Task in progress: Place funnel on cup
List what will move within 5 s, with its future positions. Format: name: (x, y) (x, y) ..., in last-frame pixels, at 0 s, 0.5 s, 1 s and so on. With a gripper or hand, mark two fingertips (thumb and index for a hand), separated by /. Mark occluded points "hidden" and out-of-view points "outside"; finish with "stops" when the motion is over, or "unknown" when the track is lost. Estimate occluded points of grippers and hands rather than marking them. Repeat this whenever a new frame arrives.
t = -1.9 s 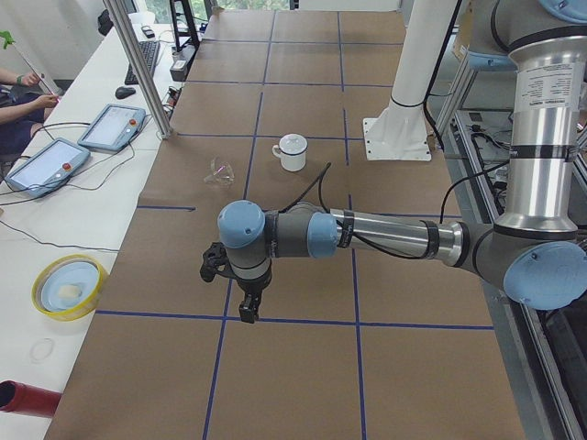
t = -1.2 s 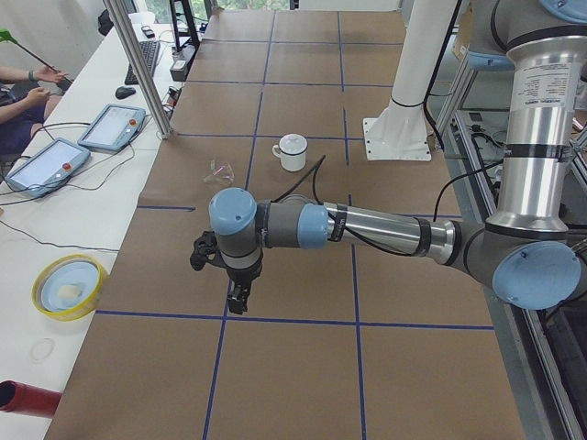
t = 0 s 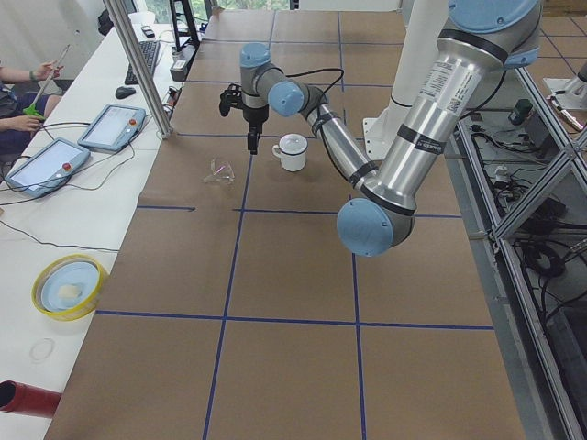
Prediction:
white round lid: (293, 143) (293, 143) (293, 143) (293, 143) (293, 143) (293, 143) (290, 154) (288, 165) (285, 181) (283, 193) (283, 192)
reacher tool with green handle: (46, 84) (48, 75) (50, 66) (50, 69) (50, 71) (50, 74) (50, 80) (50, 87) (51, 92) stops
human hand on the left: (39, 117)/(43, 123) (39, 120)/(43, 125) (39, 122)/(43, 126) (39, 119)/(43, 124) (39, 117)/(44, 122) (39, 115)/(44, 120) (36, 121)/(40, 127) (33, 128)/(35, 134) stops
human hand on the right: (54, 63)/(61, 68) (52, 65)/(59, 69) (50, 67)/(56, 71) (49, 70)/(55, 73) (48, 73)/(54, 76) (47, 75)/(53, 79) (49, 75)/(55, 79) (51, 74)/(57, 79) (52, 75)/(59, 80) stops
robot's left gripper: (255, 155)/(259, 135) (277, 141)/(279, 123) (291, 142)/(291, 127) (293, 145)/(293, 132) (293, 145)/(293, 136) (294, 142)/(294, 136) (294, 133)/(294, 127) (291, 152)/(291, 145) (285, 184)/(286, 177) (283, 194)/(284, 187) (282, 192)/(282, 174)

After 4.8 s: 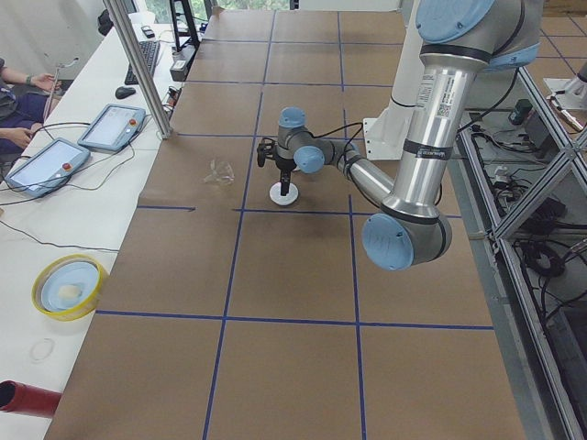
clear funnel: (219, 172) (219, 172) (219, 172) (220, 173) (221, 173) (222, 174) (224, 166) (226, 150) (253, 134) (275, 129) (294, 128)
reacher tool with green handle: (52, 93) (50, 93) (48, 92) (46, 89) (45, 84) (45, 80) (45, 74) (47, 68) (58, 51) (54, 44) (41, 43)
human hand on the left: (30, 131)/(33, 137) (30, 131)/(33, 137) (30, 126)/(34, 132) (31, 121)/(36, 128) (33, 119)/(39, 124) (36, 116)/(41, 121) stops
human hand on the right: (53, 76)/(61, 82) (51, 79)/(57, 84) (49, 77)/(55, 81) (49, 74)/(55, 79) (50, 75)/(57, 80) (52, 75)/(59, 80) (53, 72)/(60, 78) (54, 66)/(62, 71) (51, 62)/(59, 62) (50, 58)/(57, 59) (49, 55)/(55, 58)
robot's left gripper: (283, 195)/(284, 179) (270, 180)/(268, 162) (257, 160)/(245, 142) (240, 161)/(224, 145) (233, 171)/(218, 155) (225, 171)/(214, 159) (216, 160)/(215, 158) (218, 140)/(217, 138) (246, 123)/(245, 122) (282, 114)/(281, 113) (297, 121)/(297, 120)

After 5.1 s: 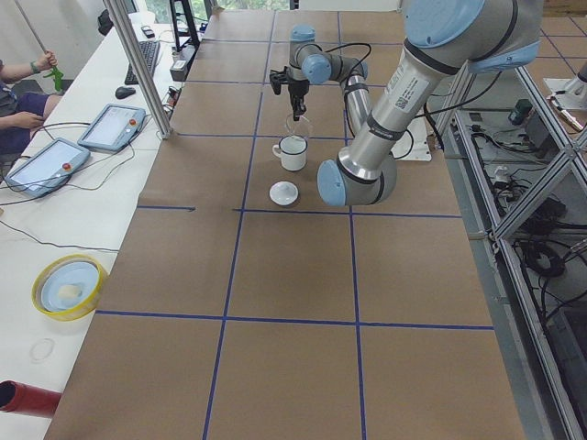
clear funnel: (298, 127) (296, 129) (294, 135) (293, 140) stops
reacher tool with green handle: (39, 42) (39, 44) (38, 44) (38, 44) (38, 45) (38, 46) (39, 47) (40, 49) (43, 53) (45, 57) (47, 60)
robot's left gripper: (297, 122)/(296, 120) (296, 123)/(295, 122) (297, 124)/(296, 123) (299, 127)/(296, 120) (300, 126)/(296, 112) (276, 126)/(277, 110) (233, 178)/(242, 159) (207, 284)/(221, 256) (234, 338)/(245, 303) (258, 346)/(265, 310) (251, 322)/(261, 288)

